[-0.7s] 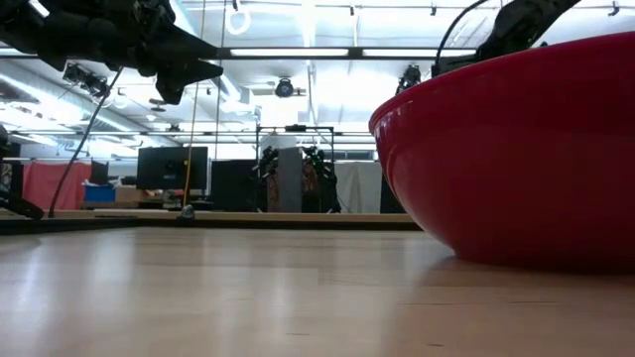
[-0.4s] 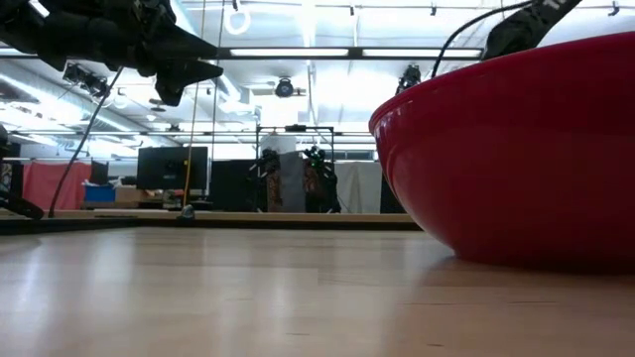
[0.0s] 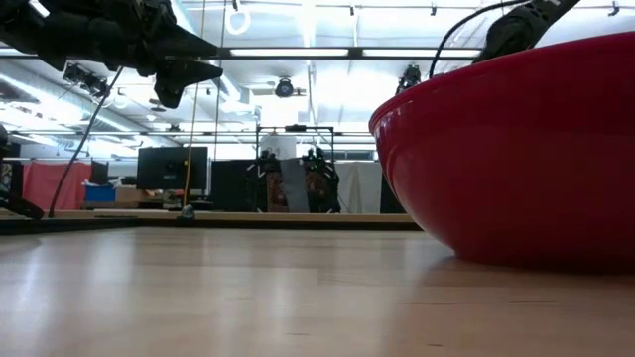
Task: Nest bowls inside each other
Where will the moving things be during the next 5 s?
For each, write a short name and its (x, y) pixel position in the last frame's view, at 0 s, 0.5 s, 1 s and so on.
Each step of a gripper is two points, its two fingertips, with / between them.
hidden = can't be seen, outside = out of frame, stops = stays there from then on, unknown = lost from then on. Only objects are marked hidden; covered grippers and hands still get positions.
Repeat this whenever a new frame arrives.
robot's left gripper: (222, 71)/(218, 51) (223, 67)/(218, 47) (218, 45)/(207, 23) (208, 24)/(196, 1) (175, 22)/outside (155, 38)/(137, 16) (154, 38)/(136, 16) (158, 49)/(142, 31) (158, 49)/(142, 29) (163, 58)/(152, 38) (163, 58)/(152, 38)
robot's right gripper: (531, 219)/(530, 217) (505, 156)/(505, 156) (475, 86)/(475, 87) (520, 147)/(519, 148) (506, 128)/(504, 136) (457, 86)/(458, 101) (483, 78)/(480, 92) (504, 85)/(501, 98) (498, 77)/(496, 91) (498, 68)/(496, 83) (499, 68)/(496, 83)

